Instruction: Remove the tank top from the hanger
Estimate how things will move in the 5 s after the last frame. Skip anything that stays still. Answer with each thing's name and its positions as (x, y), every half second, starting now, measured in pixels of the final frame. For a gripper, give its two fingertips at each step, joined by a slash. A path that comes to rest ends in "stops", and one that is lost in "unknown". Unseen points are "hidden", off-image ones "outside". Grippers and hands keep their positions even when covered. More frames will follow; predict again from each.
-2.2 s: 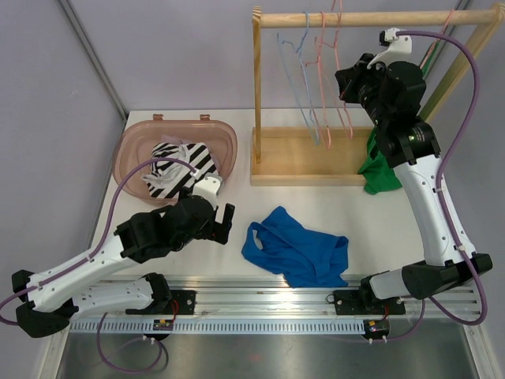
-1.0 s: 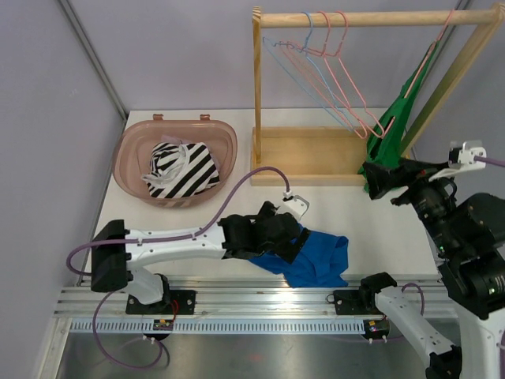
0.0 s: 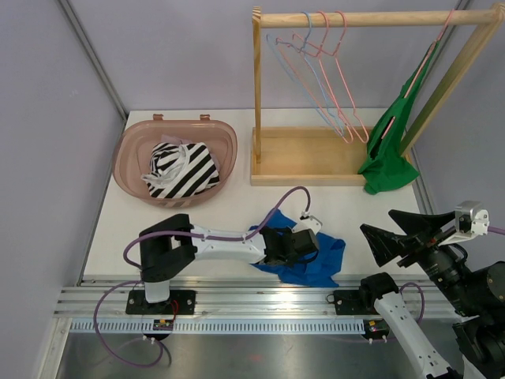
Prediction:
blue tank top: (299, 252) (248, 218) (169, 169) (162, 167) (161, 164) stops
green tank top: (393, 139) (393, 139) (393, 139) (393, 139) (393, 139) (393, 139) (393, 139) (389, 138) (382, 131) (364, 126) (341, 180)
pink wire hanger: (413, 84) (413, 84) (413, 84) (413, 84) (413, 84) (413, 84) (413, 84) (407, 80) (402, 74) (393, 87) (363, 173)
pink wire hanger: (335, 81) (332, 81) (332, 82) (334, 82) (331, 82) (330, 82) (328, 82) stops
robot's left gripper: (288, 252)/(289, 253) (248, 198)/(249, 198) (155, 146)/(156, 146) (153, 151)/(176, 140) (181, 157)/(211, 160) (163, 202)/(193, 204) (160, 203)/(190, 204) (164, 203)/(193, 205) (164, 203)/(194, 205) (164, 203)/(193, 205) (174, 197)/(202, 200)
robot's right gripper: (364, 223)/(390, 209) (364, 225)/(390, 212) (361, 222)/(386, 210) (347, 200)/(373, 197) (371, 157)/(404, 164) (375, 113)/(410, 123) (398, 88)/(424, 96) (406, 80)/(410, 81) (398, 75)/(398, 75) (392, 91)/(392, 91) (365, 179)/(365, 179)

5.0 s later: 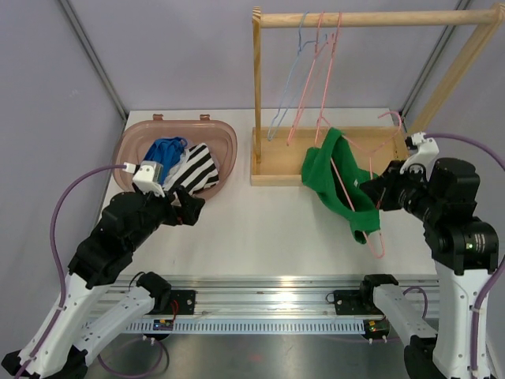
green tank top: (340, 184) (327, 202) (319, 205) (311, 212) (304, 212) (295, 218) (286, 225) (290, 237) (290, 239) stops
pink wire hanger: (361, 178) (325, 217) (299, 221) (291, 226) (289, 226) (289, 225) (290, 223) (309, 176) (401, 144) (365, 134) (358, 84)
robot's left gripper: (176, 196)/(204, 199) (218, 195)/(243, 204) (237, 195)/(264, 207) (242, 200)/(265, 211) (236, 201)/(256, 210) (230, 197)/(230, 197) (210, 189)/(210, 189) (279, 251)/(279, 251) (246, 238)/(253, 241) (208, 223)/(237, 233) (189, 221)/(217, 231)
robot's right gripper: (363, 185)/(363, 185) (328, 223)/(328, 223) (302, 232)/(302, 232) (284, 235)/(284, 235) (284, 234)/(284, 234) (292, 241)/(292, 241) (304, 248)/(304, 248) (303, 199)/(303, 199) (389, 176)/(389, 176) (358, 145)/(358, 145) (354, 84)/(354, 84)

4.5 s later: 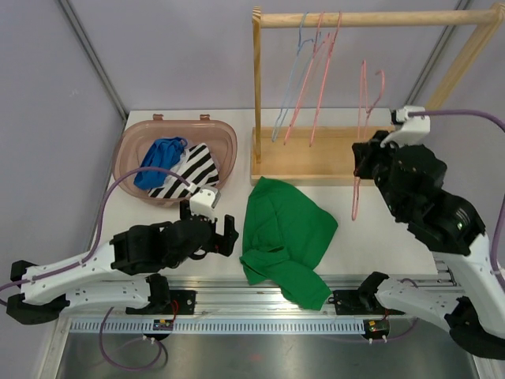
green tank top: (287, 241) (287, 241) (287, 241) (287, 241) (287, 241) (287, 242) (254, 234) (189, 190) (164, 155) (201, 163) (204, 162)
pink wire hanger: (365, 134) (358, 84) (349, 79) (344, 82) stops
robot's left gripper: (208, 223)/(237, 233) (189, 221)/(217, 231) (189, 221)/(218, 232) (217, 225)/(245, 237) (262, 234)/(287, 248) (283, 247)/(284, 248) (243, 218)/(244, 218) (177, 153)/(178, 153) (156, 113)/(156, 112) (176, 133)/(202, 128) (143, 146)/(176, 141)
robot's right gripper: (358, 145)/(358, 145) (354, 83)/(354, 83) (346, 80)/(346, 80) (342, 97)/(376, 101) (362, 170)/(394, 168) (352, 209)/(376, 194) (352, 215)/(375, 197) (350, 213)/(373, 196) (342, 206)/(364, 190) (332, 200)/(354, 189) (349, 186)/(377, 185)

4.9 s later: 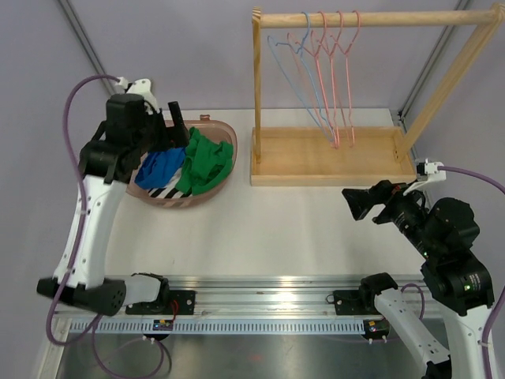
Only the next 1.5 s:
robot's left gripper: (155, 137)/(187, 132) (123, 190)/(157, 184) (114, 216)/(149, 211) (114, 217)/(148, 213)
robot's right gripper: (345, 189)/(372, 186) (359, 184)/(392, 187) (369, 193)/(403, 196) (364, 196)/(396, 198)

